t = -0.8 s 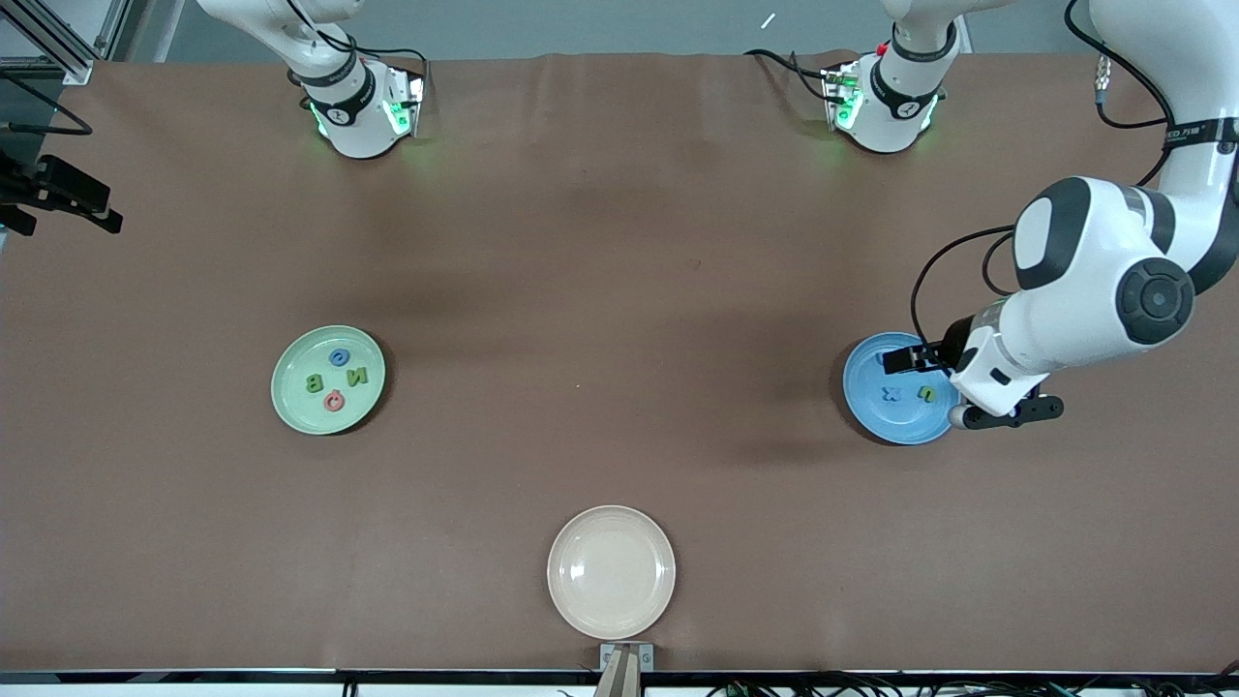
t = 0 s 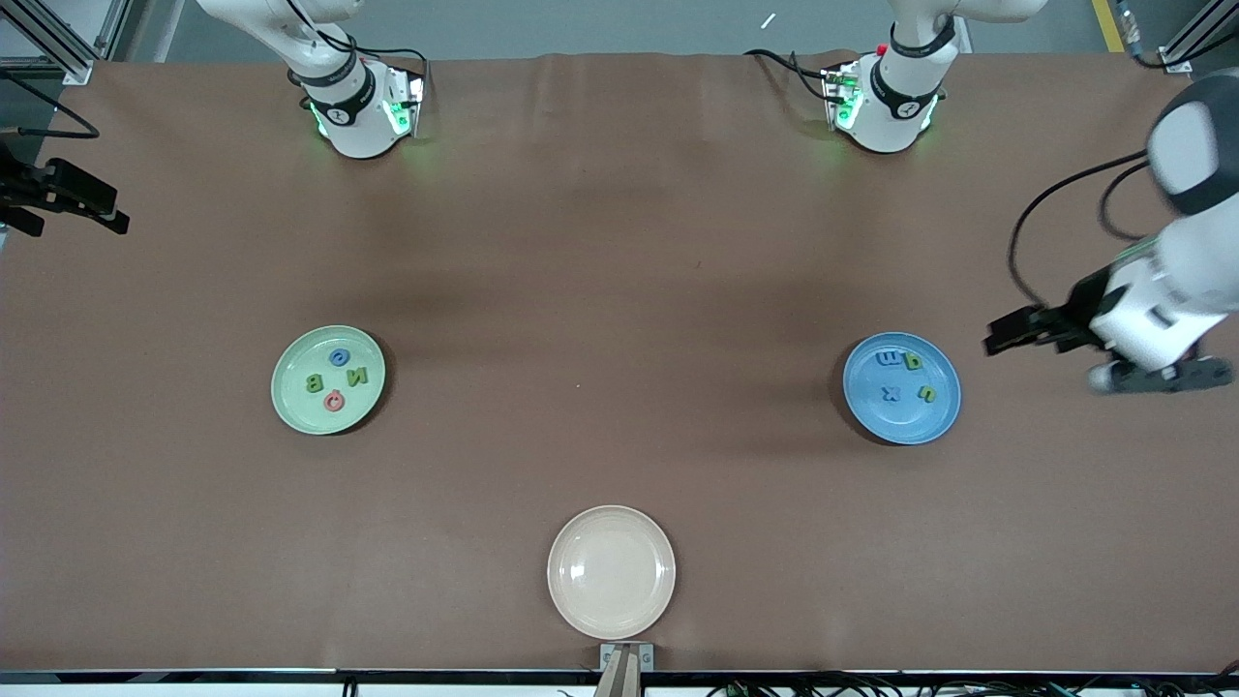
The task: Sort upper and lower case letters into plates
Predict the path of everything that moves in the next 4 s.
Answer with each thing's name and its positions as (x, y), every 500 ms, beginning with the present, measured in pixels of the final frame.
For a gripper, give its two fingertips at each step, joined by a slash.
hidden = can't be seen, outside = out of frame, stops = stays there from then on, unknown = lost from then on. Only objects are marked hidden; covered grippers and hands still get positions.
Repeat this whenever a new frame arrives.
robot's left gripper: (988, 350)/(1053, 348) (1054, 297)/(1127, 300) (1054, 292)/(1132, 295) (1055, 291)/(1133, 294) (1054, 291)/(1132, 294) (1051, 292)/(1129, 295) (1062, 284)/(1144, 289) (1066, 246)/(1147, 251) (1064, 244)/(1145, 249)

